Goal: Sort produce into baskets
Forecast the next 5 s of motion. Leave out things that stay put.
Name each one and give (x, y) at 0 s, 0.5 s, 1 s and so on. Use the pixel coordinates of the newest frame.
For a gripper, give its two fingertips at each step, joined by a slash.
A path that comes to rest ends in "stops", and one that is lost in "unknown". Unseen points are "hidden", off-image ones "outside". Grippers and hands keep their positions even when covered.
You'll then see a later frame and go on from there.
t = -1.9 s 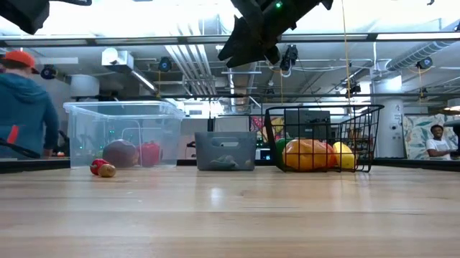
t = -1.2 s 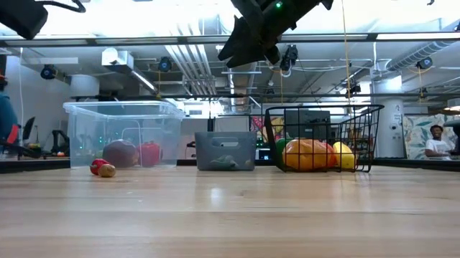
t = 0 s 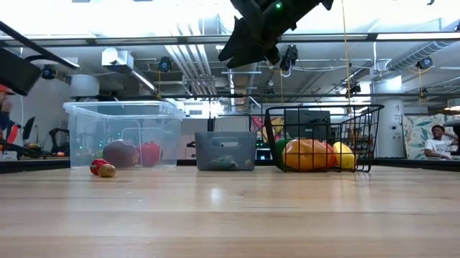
red tomato: hidden (34, 47) (60, 55) (102, 69) (135, 85) (129, 110) (127, 120) (130, 129) (129, 134) stops
robot's left gripper: outside outside (97, 39)/(98, 26) (133, 64)/(140, 64) (129, 86)/(139, 87) (123, 114)/(133, 115) (120, 122)/(130, 123) (125, 129)/(135, 130) (123, 129)/(135, 131) (132, 86)/(146, 82) (137, 31)/(144, 11)
robot's right gripper: (222, 60)/(229, 66) (226, 53)/(232, 60) (244, 15)/(247, 26) (264, 4)/(265, 18) (265, 2)/(266, 16) (265, 2)/(266, 16) (265, 2)/(266, 16) (265, 2)/(266, 16) (265, 2)/(266, 16) outside/(270, 11) outside

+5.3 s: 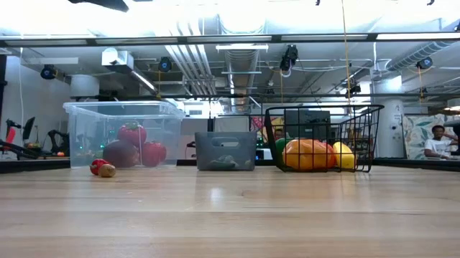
orange carrot: hidden hidden hidden hidden (456, 34) (378, 45) (279, 68) (300, 106) (311, 136) stops
robot's left gripper: (130, 11)/outside (131, 24)/outside (131, 24)/outside (131, 24)/outside (130, 24)/outside (130, 31)/(135, 8) (124, 35)/(126, 11) (124, 35)/(126, 11) (123, 38)/(126, 14) (120, 51)/(121, 27) (111, 94)/(105, 90)
robot's right gripper: outside outside outside outside outside (346, 25)/(341, 39) (285, 74)/(291, 76) (305, 107)/(310, 106) (305, 116)/(314, 113) (293, 79)/(302, 81) (281, 43)/(290, 49)

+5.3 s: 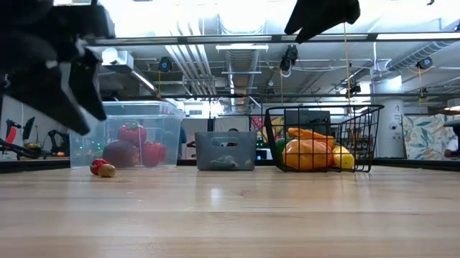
small brown potato: (106, 171) (106, 171) (106, 171) (106, 171) (106, 171) (107, 170) (108, 169) (154, 115) (206, 74) (219, 89) (222, 118)
robot's left gripper: (104, 118)/(88, 130) (104, 142)/(79, 159) (111, 157)/(86, 171) (116, 164)/(91, 176) (112, 171)/(94, 179) (114, 171)/(106, 176) (111, 172)/(107, 174) (148, 127)/(145, 128) (213, 62)/(212, 63) (222, 88)/(223, 88) (224, 116)/(225, 117)
robot's right gripper: (288, 37)/(297, 44) (286, 31)/(295, 39) (286, 31)/(295, 39) (286, 31)/(294, 39) (286, 31)/(294, 39) (285, 31)/(294, 38) (285, 30)/(294, 38) (288, 25)/(296, 34) (298, 12)/(303, 24) outside/(308, 11) (303, 0)/(309, 13)

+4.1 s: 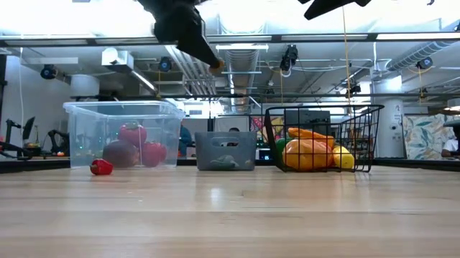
small brown potato: (216, 67) (220, 95) (222, 118) hidden hidden hidden hidden hidden hidden hidden hidden
robot's left gripper: (217, 64)/(217, 64) (222, 96)/(223, 96) (225, 116)/(227, 117) (226, 114)/(229, 117) (211, 103)/(212, 105) (165, 106)/(165, 109) (109, 122)/(115, 128) (90, 138)/(96, 145) (97, 141)/(106, 150) (94, 156)/(105, 166) (100, 162)/(110, 170)

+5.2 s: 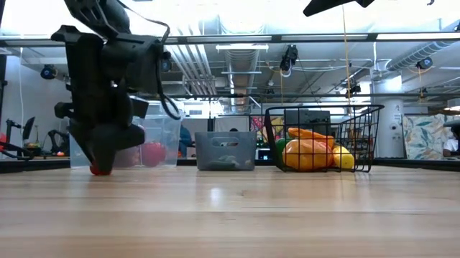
small red pepper: (101, 168) (103, 167) (174, 111) (217, 94) (224, 102) hidden hidden hidden hidden hidden hidden
robot's left gripper: (97, 165)/(106, 172) (97, 169)/(101, 172) (137, 137)/(137, 138) (229, 88)/(230, 89) (222, 105)/(224, 106) (219, 104)/(225, 107) (237, 44)/(237, 35) (210, 10)/(207, 1) (165, 27)/(162, 20) (131, 22)/(126, 15) (117, 37)/(112, 31)
robot's right gripper: (298, 0)/(305, 15) (298, 0)/(305, 15) (298, 1)/(305, 15) (301, 9)/(308, 21) (302, 11)/(308, 22) (302, 11)/(308, 22) (276, 12)/(281, 24) outside/(255, 6) outside/(305, 9) outside/(344, 3) outside

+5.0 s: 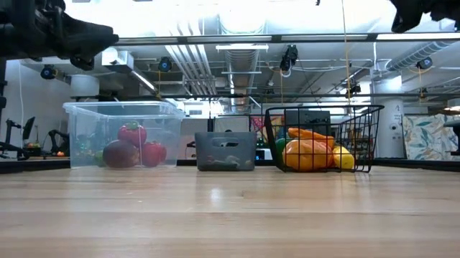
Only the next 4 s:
robot's left gripper: (117, 37)/(112, 31) (116, 42)/(113, 39) (117, 45)/(114, 42) stops
robot's right gripper: outside (390, 14)/(371, 25) (390, 12)/(370, 31) stops

